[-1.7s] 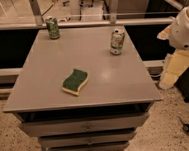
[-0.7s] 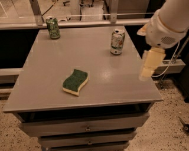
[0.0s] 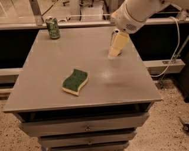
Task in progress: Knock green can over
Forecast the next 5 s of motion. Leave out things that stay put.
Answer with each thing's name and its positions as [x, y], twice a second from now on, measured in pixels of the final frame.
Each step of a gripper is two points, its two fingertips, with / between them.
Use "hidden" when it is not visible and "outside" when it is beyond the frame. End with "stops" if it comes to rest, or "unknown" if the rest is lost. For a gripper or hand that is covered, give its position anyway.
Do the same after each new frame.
robot gripper: [111, 58]/[112, 16] [108, 56]/[109, 15] [97, 49]/[102, 11] [82, 39]/[93, 6] [69, 31]/[82, 9] [55, 31]/[67, 15] [47, 32]/[57, 18] [43, 33]/[53, 20] [43, 32]/[51, 20] [45, 30]/[51, 21] [50, 27]/[53, 22]

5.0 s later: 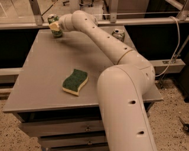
green can: [55, 26] [63, 26] [71, 25] [73, 28] [75, 31] [75, 35] [72, 40] [67, 46] [63, 49] [62, 50] [61, 51]
robot gripper: [50, 27]/[53, 22] [58, 27]/[61, 22] [66, 27]/[69, 21] [69, 32]/[71, 24] [72, 36]/[73, 26] [74, 40]/[74, 30] [72, 45]/[70, 35] [72, 51]/[64, 35] [73, 54]/[58, 31] [73, 55]/[57, 29] [73, 55]/[56, 27]

